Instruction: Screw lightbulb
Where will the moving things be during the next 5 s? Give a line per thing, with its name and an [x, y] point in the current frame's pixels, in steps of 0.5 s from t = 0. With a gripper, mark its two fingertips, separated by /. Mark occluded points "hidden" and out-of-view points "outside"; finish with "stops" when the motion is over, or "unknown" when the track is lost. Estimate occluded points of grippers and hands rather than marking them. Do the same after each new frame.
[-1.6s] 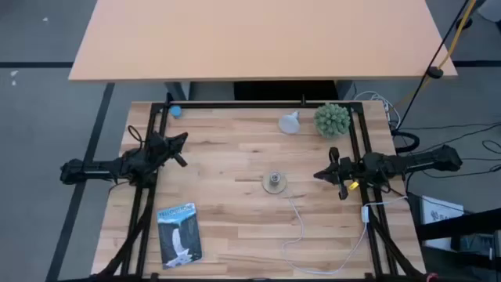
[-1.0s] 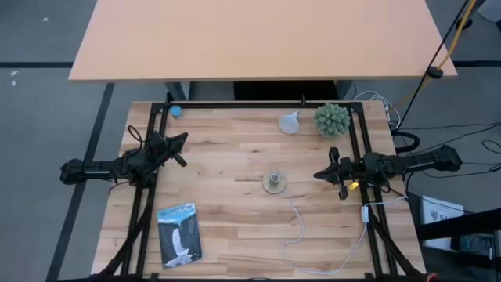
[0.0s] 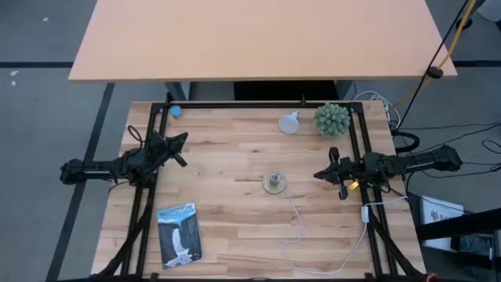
white lightbulb: [290, 123] [290, 123] [290, 123] [290, 123] [290, 123] [290, 123] [290, 123] [290, 123] [287, 126] [283, 130] [287, 135]
robot's right gripper: [314, 175]/[314, 175] [314, 175]/[314, 175] [314, 175]/[314, 175] [314, 175]/[314, 175] [314, 175]/[314, 175] [313, 163]/[313, 163] [309, 143]/[309, 143] [293, 120]/[293, 120] [301, 107]/[301, 107] [292, 132]/[292, 132] [299, 126]/[299, 126]

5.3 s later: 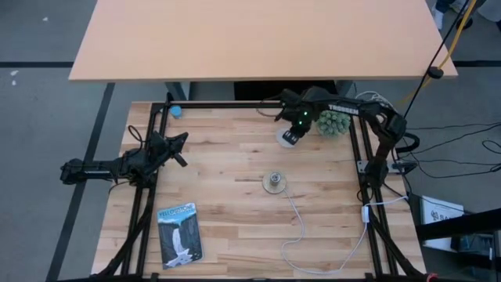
white lightbulb: [286, 136] [284, 132] [283, 130] [281, 128] [279, 125] [276, 120] [274, 121] [271, 119] [273, 136] [276, 158] [277, 171]
robot's right gripper: [296, 138]/[296, 138] [287, 145]/[287, 145] [305, 134]/[305, 134] [296, 134]/[298, 127] [289, 131]/[290, 119] [280, 123]/[282, 112] [276, 131]/[278, 124] [274, 127]/[275, 121] [287, 149]/[289, 141] [275, 175]/[277, 168] [273, 181]/[275, 174]

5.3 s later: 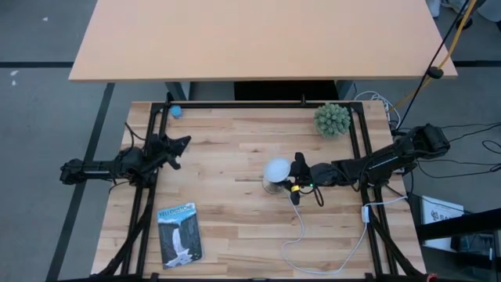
robot's left gripper: [191, 138]/[191, 138] [191, 134]/[191, 134] [224, 153]/[224, 153] [237, 157]/[237, 164] [241, 162]/[242, 171] [267, 167]/[267, 176] [275, 164]/[276, 173] [275, 162]/[276, 171] [274, 164]/[275, 173] [272, 164]/[272, 173] [269, 161]/[269, 170]

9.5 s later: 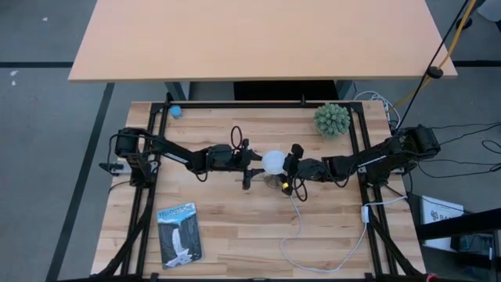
robot's left gripper: [268, 159]/[268, 169] [267, 159]/[268, 168] [268, 161]/[268, 170] [267, 161]/[268, 170] [266, 162]/[267, 171] [265, 171]/[265, 171] [265, 174]/[265, 174] [268, 177]/[268, 177] [271, 176]/[271, 176] [271, 174]/[271, 174] [271, 169]/[271, 169]
robot's right gripper: [271, 171]/[274, 162] [275, 171]/[277, 162] [278, 174]/[280, 164] [280, 176]/[282, 166] [286, 170]/[287, 167] [290, 167]/[290, 166] [293, 162]/[293, 162] [286, 162]/[286, 162] [281, 164]/[281, 164] [280, 166]/[280, 166] [281, 177]/[281, 177]

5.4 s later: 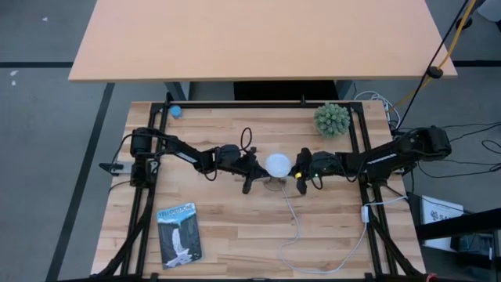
white lightbulb: [278, 165] [278, 166] [278, 167] [278, 165] [277, 164] [278, 166] [279, 167] [279, 167] [276, 173] [273, 179] [273, 179]
lamp socket with white cord: [275, 179] [275, 180] [275, 180] [275, 178] [274, 177] [275, 178] [275, 179] [276, 180] [274, 185] [271, 190] [271, 190]
robot's left gripper: [271, 175]/[271, 175] [271, 171]/[271, 171] [271, 177]/[271, 177] [270, 168]/[270, 168] [271, 171]/[271, 171] [270, 166]/[270, 166] [271, 172]/[271, 172] [270, 169]/[270, 169] [270, 164]/[270, 164] [267, 166]/[267, 166] [262, 153]/[262, 153]
robot's right gripper: [283, 173]/[283, 173] [281, 174]/[281, 174] [282, 173]/[282, 173] [281, 182]/[281, 182] [281, 169]/[281, 169] [282, 181]/[282, 181] [281, 169]/[281, 169] [283, 183]/[283, 183] [281, 182]/[281, 182] [288, 189]/[288, 189] [288, 200]/[288, 200]

